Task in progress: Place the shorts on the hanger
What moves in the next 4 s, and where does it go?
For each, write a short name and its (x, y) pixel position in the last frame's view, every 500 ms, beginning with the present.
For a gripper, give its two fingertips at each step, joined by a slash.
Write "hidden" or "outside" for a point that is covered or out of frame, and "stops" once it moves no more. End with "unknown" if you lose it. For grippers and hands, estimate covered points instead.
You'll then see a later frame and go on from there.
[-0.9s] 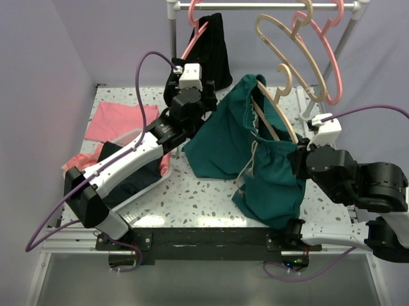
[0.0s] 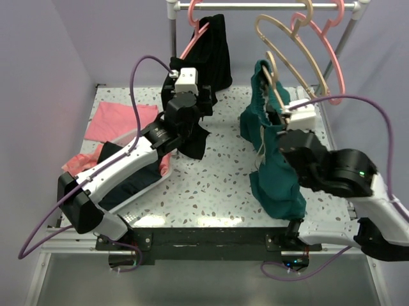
teal green shorts: (272, 145) (263, 141) (244, 114) (238, 104) (235, 98) (233, 96) stops
beige hanger: (273, 91) (254, 76) (246, 51) (242, 42) (240, 36) (235, 35) stops
robot's left gripper: (184, 97)/(207, 97) (188, 99)/(211, 100) (198, 102)/(220, 108) (199, 114)/(219, 123) (192, 132)/(211, 142) (186, 141)/(204, 151) (184, 145)/(204, 155) (183, 152)/(203, 160) unknown
robot's right gripper: (288, 136)/(292, 136) (266, 115)/(269, 114) (258, 96)/(261, 95) (253, 85)/(257, 85) (246, 81)/(249, 80) (240, 80)/(243, 80) (221, 80)/(246, 81) (247, 133)/(272, 133) unknown

